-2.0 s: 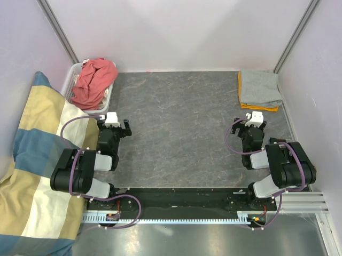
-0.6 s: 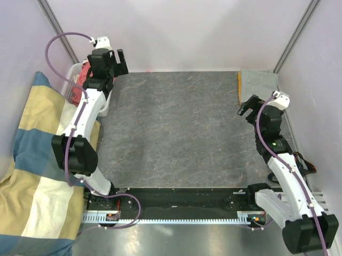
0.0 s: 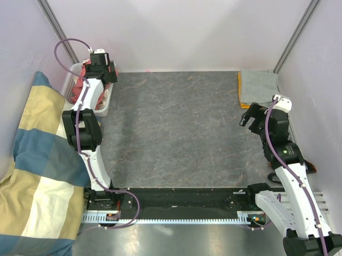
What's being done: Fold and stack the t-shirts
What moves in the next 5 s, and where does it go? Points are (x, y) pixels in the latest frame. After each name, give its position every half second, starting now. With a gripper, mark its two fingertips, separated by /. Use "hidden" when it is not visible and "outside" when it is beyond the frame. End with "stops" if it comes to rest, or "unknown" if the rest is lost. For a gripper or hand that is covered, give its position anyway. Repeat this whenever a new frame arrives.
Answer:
salmon red t-shirt: (94, 83) (93, 84) (96, 78) (134, 94) (179, 125) (177, 159) (177, 159) (177, 159) (177, 159) (177, 159) (181, 154)
robot's left gripper: (97, 81)/(112, 79) (99, 80)/(103, 80) (100, 75)/(100, 75) (119, 36)/(119, 36) (157, 103)/(167, 105) (159, 124)/(175, 126) (150, 152)/(166, 152) (149, 173)/(166, 173) (142, 188)/(160, 186) (147, 187)/(153, 186) (170, 177)/(170, 177)
robot's right gripper: (244, 115)/(262, 122) (241, 119)/(260, 125) (240, 123)/(258, 130) (238, 124)/(256, 130) (239, 124)/(257, 130) (235, 127)/(253, 133) (219, 130)/(234, 134) (209, 147)/(224, 150) (206, 147)/(219, 150) (206, 145)/(210, 146) (210, 143)/(210, 143)

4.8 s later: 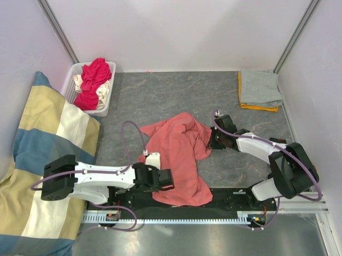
salmon red t-shirt: (177, 159) (188, 144) (184, 131) (183, 129) (193, 102) (180, 141) (188, 137) stops
robot's left gripper: (156, 186)/(156, 186) (153, 142)/(153, 142) (123, 108)/(123, 108) (128, 102)/(128, 102) (98, 78)/(98, 78) (98, 96)/(98, 96) (126, 101)/(143, 99) (111, 93)/(129, 89) (119, 138)/(132, 133) (125, 141)/(130, 139) (129, 130)/(129, 130)
robot's right gripper: (208, 147)/(208, 147) (220, 122)/(220, 122) (242, 116)/(242, 116) (246, 118)/(246, 118) (267, 93)/(267, 93) (262, 106)/(262, 106) (230, 118)/(247, 123) (235, 113)/(254, 119) (232, 133)/(250, 138) (232, 132)/(250, 138) (227, 136)/(244, 142)

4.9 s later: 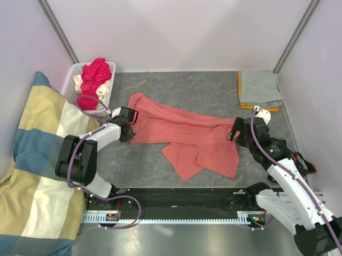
salmon red t-shirt: (189, 137) (188, 136) (185, 134) (176, 130) (171, 128) stops
robot's left gripper: (128, 139)/(128, 139) (133, 113)/(133, 113) (133, 116)/(133, 116) (129, 115)/(129, 115) (116, 110)/(116, 110) (117, 110)/(117, 110) (119, 111)/(119, 111) (119, 111)/(119, 111) (119, 111)/(119, 111) (119, 111)/(119, 111) (120, 106)/(120, 106)
robot's right gripper: (230, 133)/(248, 139) (222, 152)/(239, 158) (221, 164)/(238, 171) (218, 164)/(234, 172) (207, 165)/(223, 171) (190, 169)/(205, 173) (200, 172)/(215, 178) (204, 174)/(214, 178) (206, 174)/(211, 176) (208, 173)/(208, 173) (209, 151)/(209, 151)

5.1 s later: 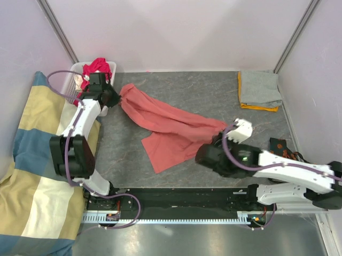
salmon red t-shirt: (169, 126) (173, 125) (178, 124) (181, 126) (176, 128) (178, 119) (192, 112) (189, 122) (182, 102) (185, 71) (185, 97)
robot's left gripper: (120, 100)/(120, 100) (111, 78)/(111, 78) (92, 68)/(92, 68) (103, 67)/(103, 67) (106, 76)/(106, 76) (108, 78)/(108, 78) (109, 83)/(109, 83) (108, 95)/(108, 95) (130, 63)/(130, 63) (111, 45)/(111, 45) (130, 121)/(130, 121)
robot's right gripper: (215, 137)/(215, 137) (266, 102)/(266, 102) (293, 81)/(293, 81) (273, 63)/(273, 63) (217, 65)/(217, 65) (238, 40)/(238, 40) (265, 49)/(265, 49) (274, 75)/(274, 75) (234, 49)/(234, 49) (272, 27)/(272, 27) (235, 121)/(235, 121)

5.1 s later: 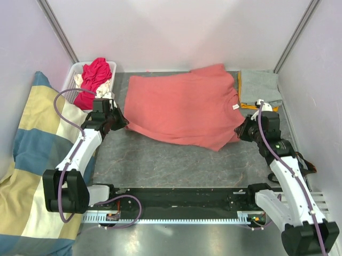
salmon red t-shirt: (184, 108) (183, 111) (183, 112) (183, 112) (183, 112) (183, 114) (183, 116) (184, 116) (184, 115) (185, 114) (187, 118)
robot's left gripper: (128, 122)/(128, 122) (126, 132)/(126, 132) (125, 140)/(125, 140) (122, 141)/(122, 141) (121, 142)/(121, 142) (121, 143)/(121, 143) (121, 146)/(121, 146) (120, 144)/(120, 144) (121, 141)/(121, 141) stops
robot's right gripper: (235, 129)/(235, 129) (236, 129)/(236, 129) (240, 136)/(240, 136) (245, 140)/(245, 140) (243, 144)/(243, 144) (243, 154)/(243, 154) (245, 155)/(245, 155) (242, 155)/(242, 155) (245, 140)/(245, 140) (253, 155)/(253, 155) (256, 157)/(256, 157)

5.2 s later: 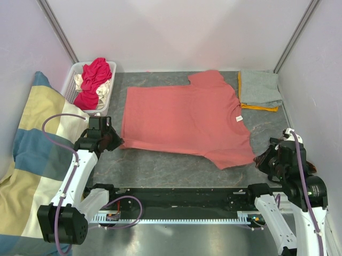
robot's left gripper: (123, 141)/(123, 141) (123, 141)/(123, 141) (121, 140)/(121, 140) (123, 139)/(123, 139) (124, 133)/(124, 133) (126, 132)/(126, 132) (125, 129)/(129, 126) (114, 124)/(127, 113) (114, 136)/(127, 125) stops
robot's right gripper: (255, 159)/(255, 159) (249, 146)/(249, 146) (251, 135)/(251, 135) (250, 121)/(250, 121) (246, 111)/(246, 111) (243, 109)/(243, 109) (237, 107)/(239, 108) (234, 98)/(246, 103) (217, 124)/(229, 129) (216, 128)/(222, 131) (214, 130)/(219, 132)

